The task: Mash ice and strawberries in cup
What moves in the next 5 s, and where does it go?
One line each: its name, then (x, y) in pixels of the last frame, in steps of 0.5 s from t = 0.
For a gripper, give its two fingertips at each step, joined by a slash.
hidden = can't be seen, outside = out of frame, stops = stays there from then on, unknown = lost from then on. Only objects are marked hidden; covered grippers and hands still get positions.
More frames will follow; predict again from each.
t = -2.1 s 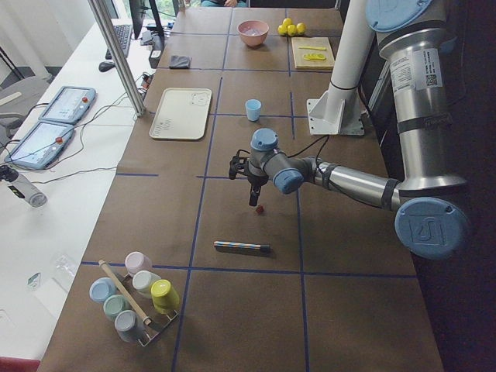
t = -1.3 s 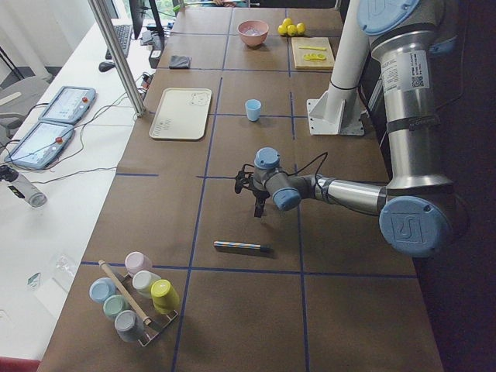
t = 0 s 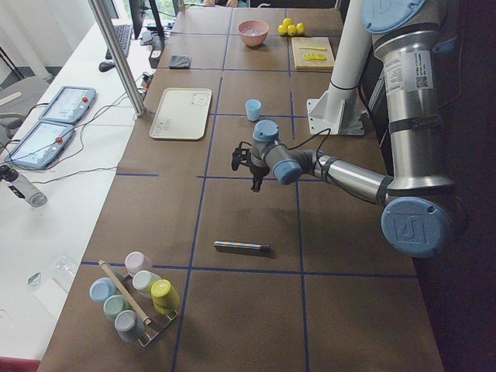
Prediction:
robot's left gripper: (256, 193)/(257, 187) (254, 151)/(256, 146) (258, 119)/(259, 114) (260, 96)/(260, 92) (254, 91)/(254, 87) (251, 99)/(251, 95) (253, 103)/(252, 99) (254, 104)/(254, 96) (256, 107)/(254, 94) (246, 127)/(249, 113) (223, 164)/(229, 148)

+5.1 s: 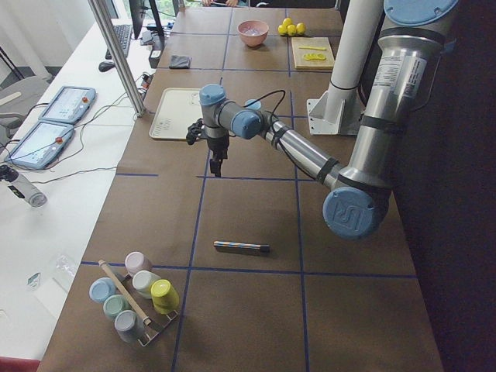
steel muddler with black tip: (242, 246) (242, 246) (242, 246) (242, 246) (242, 246) (242, 246) (241, 240) (238, 225) (230, 193) (223, 170) hidden
robot's left gripper: (219, 177)/(225, 160) (215, 218)/(222, 198) (217, 244)/(222, 223) (219, 254)/(222, 232) (222, 257)/(225, 235) (225, 251)/(228, 230) (227, 246)/(228, 234) (225, 230)/(226, 224) (211, 193)/(215, 187) (204, 145)/(209, 140) (203, 101)/(209, 97)

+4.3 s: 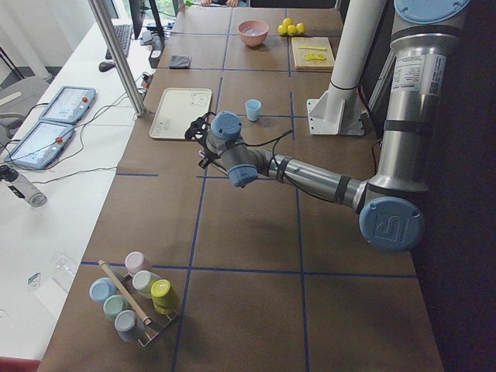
steel muddler with black tip: (223, 170) hidden hidden hidden hidden hidden (250, 85) (249, 84) (248, 83) (250, 76) (253, 67)
robot's left gripper: (207, 162)/(211, 157) (201, 118)/(206, 113) (215, 81)/(221, 78) (234, 55)/(240, 54) (246, 60)/(252, 59) (245, 69)/(251, 68) (246, 75)/(251, 73) (248, 80)/(253, 79) (246, 73)/(252, 71) (243, 59)/(249, 57) (245, 49)/(251, 48)

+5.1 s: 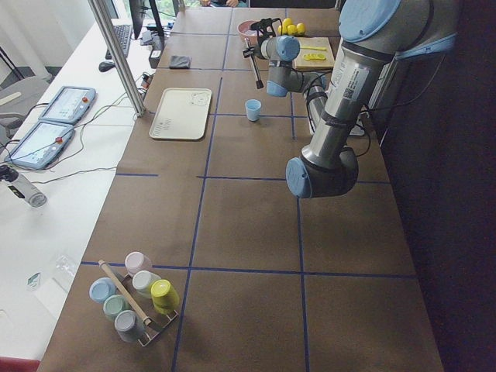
steel muddler with black tip: (254, 64) (250, 91) (246, 117) (241, 143) (241, 176) (240, 208) (241, 232) (244, 246) (244, 251) stops
robot's left gripper: (246, 52)/(251, 51) (241, 78)/(246, 76) (235, 108)/(240, 106) (223, 142)/(227, 139) (220, 178)/(222, 174) (223, 211)/(224, 206) (225, 239)/(226, 233) (228, 253)/(229, 247) (227, 256)/(228, 249) (225, 258)/(228, 243) (222, 256)/(227, 234)

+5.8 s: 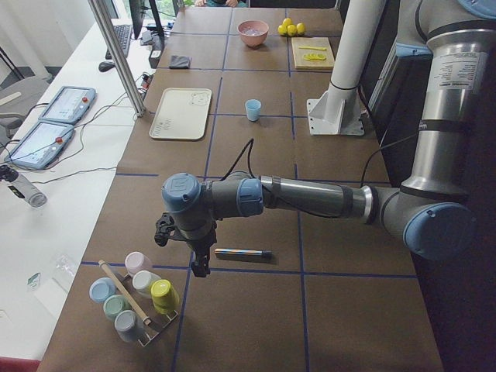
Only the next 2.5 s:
robot's left gripper: (206, 272)/(213, 244) (215, 277)/(220, 248) (227, 282)/(232, 253) stops

